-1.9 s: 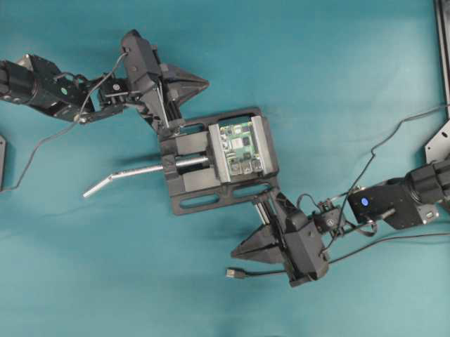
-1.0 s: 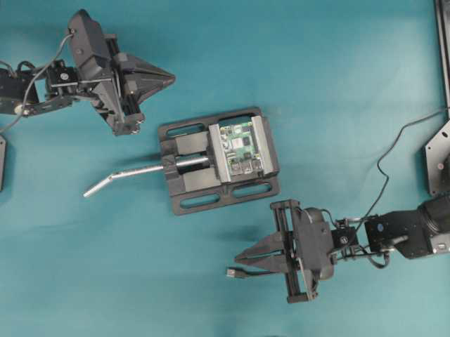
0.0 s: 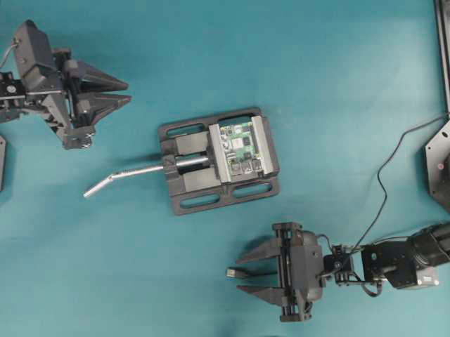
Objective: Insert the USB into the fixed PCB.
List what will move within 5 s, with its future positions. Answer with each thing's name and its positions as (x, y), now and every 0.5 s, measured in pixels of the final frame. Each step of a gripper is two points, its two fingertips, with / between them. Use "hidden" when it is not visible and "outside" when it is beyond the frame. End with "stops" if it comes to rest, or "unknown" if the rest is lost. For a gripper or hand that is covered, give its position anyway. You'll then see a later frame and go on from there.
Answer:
USB plug on black cable: (237, 273) (237, 273) (238, 277) (238, 279) (238, 279) (235, 267) (232, 247) (240, 228) (252, 212) (264, 208) (265, 206)
robot's left gripper: (120, 83)/(127, 103) (113, 86)/(120, 105) (99, 91)/(105, 111) (68, 94)/(72, 114) (46, 97)/(50, 118) (47, 103)/(50, 123) stops
robot's right gripper: (237, 291)/(236, 259) (239, 289)/(240, 257) (243, 285)/(243, 269) (243, 284)/(243, 271) (243, 284)/(242, 271) (238, 273)/(239, 260) (231, 253)/(235, 240) (239, 230)/(247, 221) (252, 216)/(263, 210) (262, 213)/(274, 210) (261, 210)/(273, 207)

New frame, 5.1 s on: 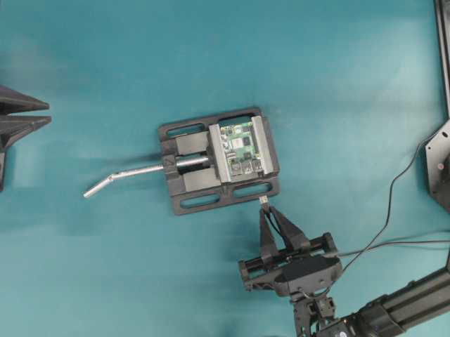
USB plug on black cable: (265, 206) (264, 205) (265, 201) (265, 194) (262, 189) (262, 185) (261, 182) stops
robot's right gripper: (261, 210)/(273, 207) (260, 210)/(272, 207) (261, 205)/(273, 202) (259, 199)/(272, 196) (257, 192)/(270, 190) (257, 190)/(270, 187) (256, 185)/(268, 183) (257, 184)/(269, 181) (255, 183)/(267, 181) stops

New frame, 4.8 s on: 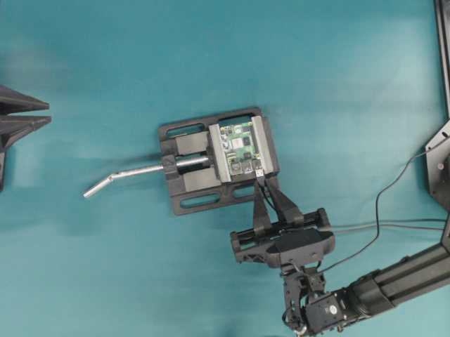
robot's right gripper: (254, 181)/(267, 179) (255, 181)/(267, 178) (253, 180)/(266, 177) (253, 176)/(266, 174) (254, 174)/(266, 171) (253, 173)/(266, 170) (253, 173)/(265, 170) (247, 170)/(269, 165) (245, 186)/(270, 180) (247, 199)/(272, 191) (255, 208)/(281, 199)

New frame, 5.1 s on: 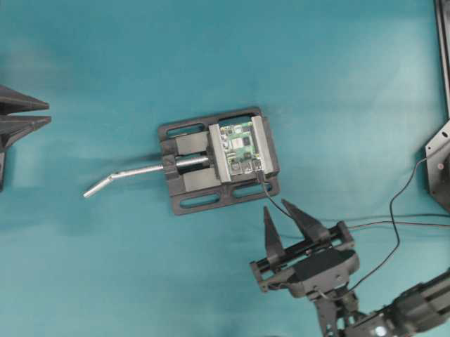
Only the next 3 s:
robot's right gripper: (259, 209)/(285, 199) (281, 189)/(306, 173) (285, 152)/(310, 126) (298, 134)/(324, 100) (361, 119)/(375, 82) (380, 135)/(387, 97) (394, 138)/(397, 98)

